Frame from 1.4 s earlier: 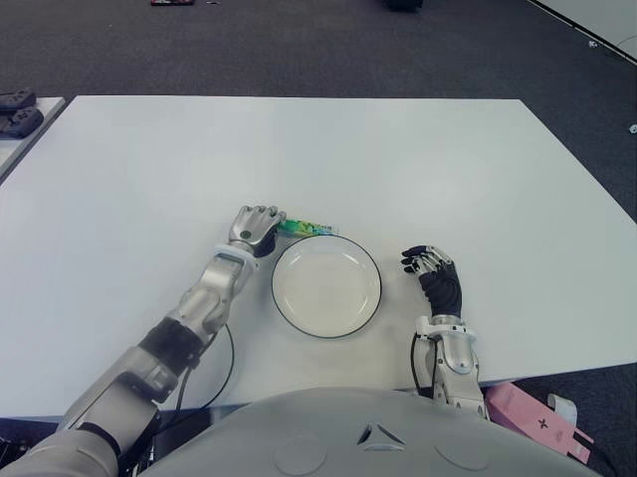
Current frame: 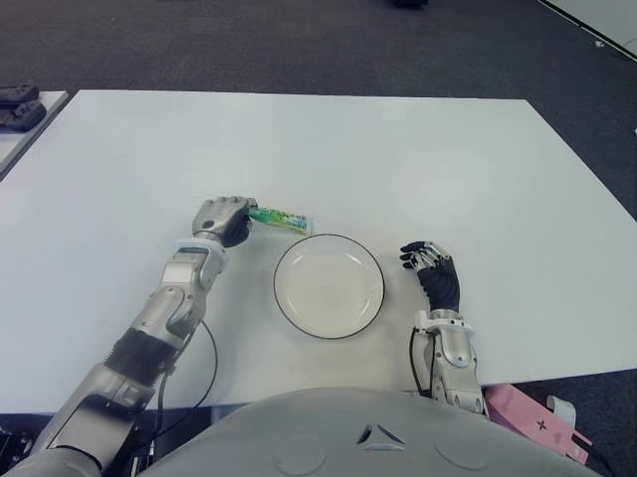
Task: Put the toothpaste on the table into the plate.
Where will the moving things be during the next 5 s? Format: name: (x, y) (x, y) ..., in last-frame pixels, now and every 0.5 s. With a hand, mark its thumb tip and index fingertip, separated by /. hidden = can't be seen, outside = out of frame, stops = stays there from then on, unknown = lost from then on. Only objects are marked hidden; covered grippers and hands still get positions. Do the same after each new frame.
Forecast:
green toothpaste tube: (271, 217) (269, 201) (283, 193) (305, 218) (323, 258) (334, 285) (333, 289) (333, 286) stops
left robot hand: (247, 213)/(255, 205) (245, 199)/(254, 191) (255, 193)/(266, 182) (276, 215)/(290, 204) (295, 251)/(310, 241) (307, 275)/(322, 266) (309, 278)/(321, 264) (316, 279)/(321, 249) (323, 279)/(321, 235) (305, 251)/(290, 203) (271, 203)/(238, 160)

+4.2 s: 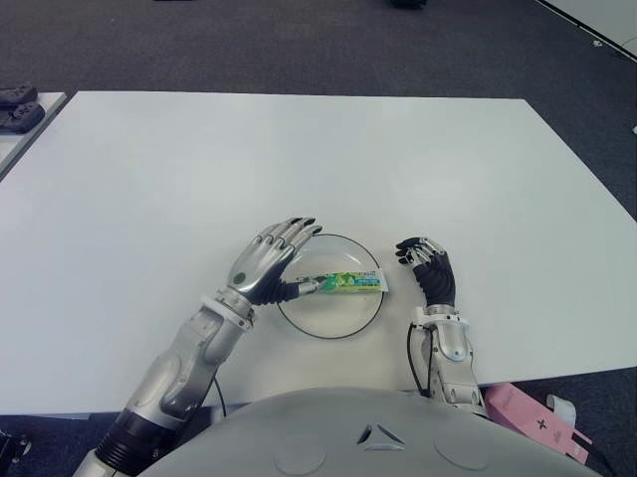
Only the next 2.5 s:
left robot hand: (325, 279)/(321, 229) (291, 231)/(269, 186) (258, 206)/(234, 172) (225, 215)/(226, 202) (223, 215)/(230, 207) (232, 219)/(242, 211)
right robot hand: (400, 261)/(396, 245) (401, 261)/(397, 245) (401, 259)/(397, 244) (400, 254)/(396, 239) (400, 248)/(395, 234) (398, 244)/(393, 229)

